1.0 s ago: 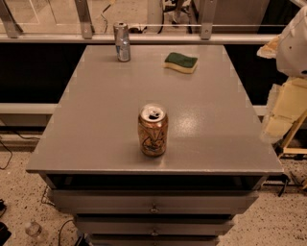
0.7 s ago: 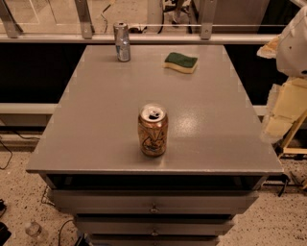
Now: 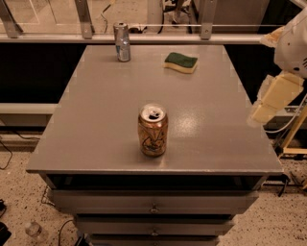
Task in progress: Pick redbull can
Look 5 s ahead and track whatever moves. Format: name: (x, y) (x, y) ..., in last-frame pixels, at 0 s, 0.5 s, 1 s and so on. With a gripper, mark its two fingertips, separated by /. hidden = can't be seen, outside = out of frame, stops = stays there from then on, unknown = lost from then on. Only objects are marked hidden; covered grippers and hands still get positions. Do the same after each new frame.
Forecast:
robot gripper: (251, 123)/(262, 40) (228, 106)/(252, 35) (204, 83)/(239, 22) (184, 68)/(224, 12) (177, 69)/(217, 18) (156, 67)/(197, 30) (144, 64)/(185, 35) (134, 60)/(173, 32) (117, 57)/(153, 31) (113, 55)/(149, 30) (111, 50)/(143, 27)

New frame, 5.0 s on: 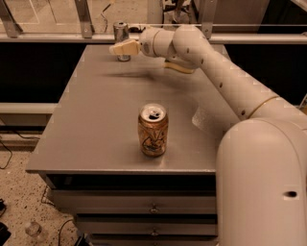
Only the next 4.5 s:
silver and blue Red Bull can: (122, 42) (122, 42) (122, 42) (122, 42) (122, 42) (123, 42) (122, 41) (120, 41) (124, 34) (128, 28)
robot gripper: (111, 50)/(143, 27) (110, 50)/(142, 28) (109, 50)/(141, 29) (109, 49)/(134, 31) (111, 44)/(122, 34) (113, 43)/(120, 35) (112, 42)/(119, 35) (110, 42)/(117, 35) (114, 37)/(120, 29) (117, 32)/(124, 24)

